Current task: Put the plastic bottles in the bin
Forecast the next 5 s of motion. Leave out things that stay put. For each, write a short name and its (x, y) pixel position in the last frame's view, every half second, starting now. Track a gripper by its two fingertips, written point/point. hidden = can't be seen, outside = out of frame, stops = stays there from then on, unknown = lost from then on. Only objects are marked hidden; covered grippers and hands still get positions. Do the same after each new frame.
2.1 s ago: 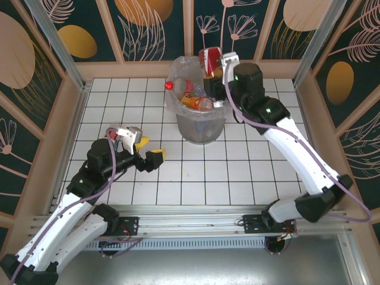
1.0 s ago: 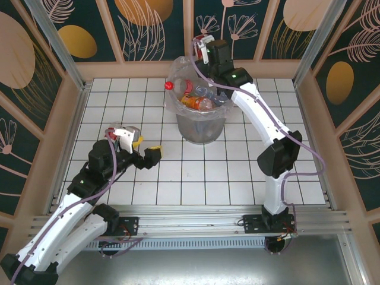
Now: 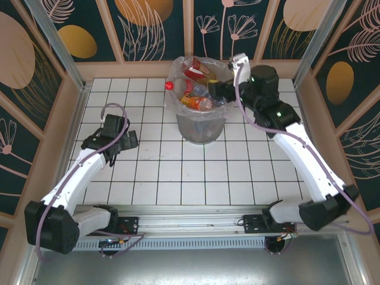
clear water bottle with red cap: hidden hidden hidden (113, 144) (124, 140) (149, 142) (161, 148) (171, 146) (181, 145) (199, 110) (218, 75)
robot's left gripper: (108, 143)/(130, 138) (99, 144)/(120, 138) (103, 143)/(122, 140) (109, 141)/(122, 138) (117, 137)/(129, 132) (144, 138)/(152, 136) (158, 142)/(163, 142) (168, 146)/(172, 146) (161, 138)/(171, 144) (156, 144)/(167, 154) (154, 143)/(166, 154)
robot's right gripper: (211, 81)/(232, 72) (211, 126)/(225, 116) (205, 145)/(217, 136) (200, 148)/(211, 139) (195, 146)/(206, 142) (188, 142)/(198, 141) (167, 130)/(177, 127) (161, 128)/(169, 125) (173, 121)/(181, 119) (211, 67)/(219, 67) (229, 47)/(236, 53)

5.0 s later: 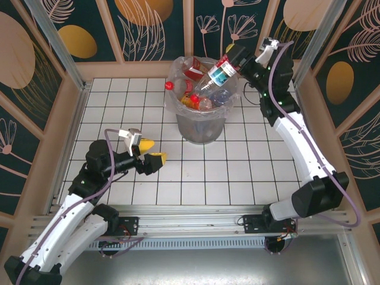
clear water bottle with red cap: (218, 75) (216, 76) (214, 77) (210, 80) (199, 88) stops
robot's left gripper: (154, 143)/(166, 154) (154, 143)/(166, 154) (154, 143)/(166, 154) (154, 143)/(166, 154) (154, 143)/(166, 154) (153, 142)/(165, 151) (155, 110)/(168, 112) (165, 104)/(178, 104) (171, 101)/(182, 99) (178, 98)/(189, 96) (167, 102)/(182, 100)
robot's right gripper: (229, 47)/(235, 53) (229, 46)/(233, 54) (221, 51)/(225, 60) (221, 46)/(229, 57) (209, 53)/(223, 62) (218, 49)/(236, 55) (224, 70)/(241, 73) (215, 86)/(226, 88) (213, 78)/(222, 81) (216, 69)/(229, 72) (209, 76)/(224, 78)

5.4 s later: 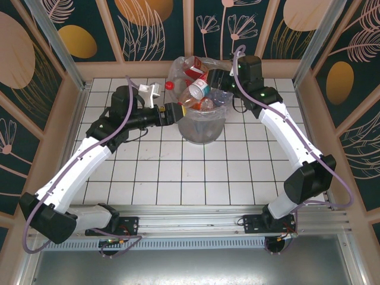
clear water bottle with red cap: (199, 89) (202, 87) (206, 85) (209, 83) stops
robot's left gripper: (173, 112)/(185, 110) (183, 111)/(194, 109) (188, 94)/(199, 91) (187, 96)/(199, 95) (197, 100)/(209, 99) (192, 96)/(207, 98) (147, 102)/(169, 109) (122, 128)/(146, 128) (99, 144)/(121, 138) (98, 139)/(119, 134) (100, 133)/(121, 129)
robot's right gripper: (211, 75)/(226, 78) (212, 74)/(228, 77) (216, 69)/(230, 71) (221, 68)/(228, 69) (221, 71)/(228, 71) (219, 67)/(229, 68) (228, 74)/(250, 73) (249, 110)/(272, 111) (260, 134)/(282, 139) (258, 132)/(278, 136) (258, 128)/(278, 131)

